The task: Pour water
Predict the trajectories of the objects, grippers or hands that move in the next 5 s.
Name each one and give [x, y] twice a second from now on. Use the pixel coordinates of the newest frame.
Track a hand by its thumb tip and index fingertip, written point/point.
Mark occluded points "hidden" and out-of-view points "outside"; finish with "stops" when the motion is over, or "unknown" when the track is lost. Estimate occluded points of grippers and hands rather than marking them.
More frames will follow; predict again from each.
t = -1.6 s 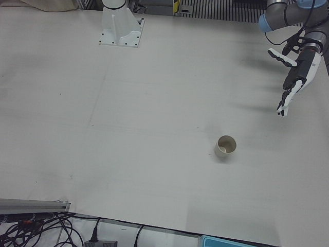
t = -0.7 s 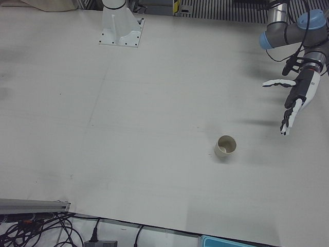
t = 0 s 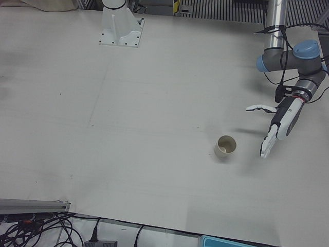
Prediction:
beige cup: [225, 146] [225, 146] [225, 146] [224, 147] [221, 147] [221, 147] [222, 145] [218, 145] [214, 144] [216, 143] [220, 142]
right robot hand: [246, 109]/[262, 155] [239, 115]/[253, 161] [231, 122]/[245, 168] [223, 128]/[235, 172] [214, 133]/[224, 175] [213, 136]/[217, 165] [214, 137]/[212, 153] [209, 136]/[207, 152] [203, 135]/[202, 150] [206, 135]/[205, 150] [209, 134]/[209, 149]

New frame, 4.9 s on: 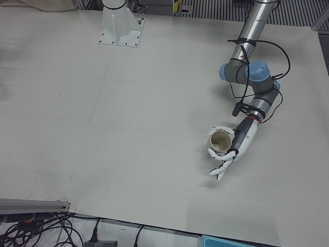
beige cup: [220, 142] [224, 141] [228, 140] [232, 138] [236, 137] [240, 135] [224, 136] [200, 136] [163, 126] [127, 115] [94, 105]
right robot hand: [209, 134]/[208, 149] [213, 133]/[213, 148] [217, 133]/[217, 147] [221, 132]/[222, 146] [225, 130]/[225, 144] [228, 129]/[229, 143] [213, 128]/[213, 142] [190, 128]/[188, 142] [159, 117]/[151, 130] [127, 105]/[114, 118] [99, 95]/[81, 108]

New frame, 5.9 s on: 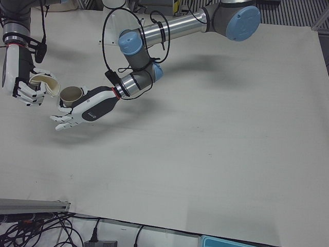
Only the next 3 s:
beige cup: [72, 97] [113, 110] [154, 123] [192, 134] [208, 136] [224, 138] [231, 139]
right robot hand: [80, 87]/[59, 100] [116, 100]/[100, 114] [152, 112]/[141, 127] [186, 124]/[179, 139] [201, 127]/[196, 141] [217, 129]/[213, 143] [224, 131]/[221, 144]

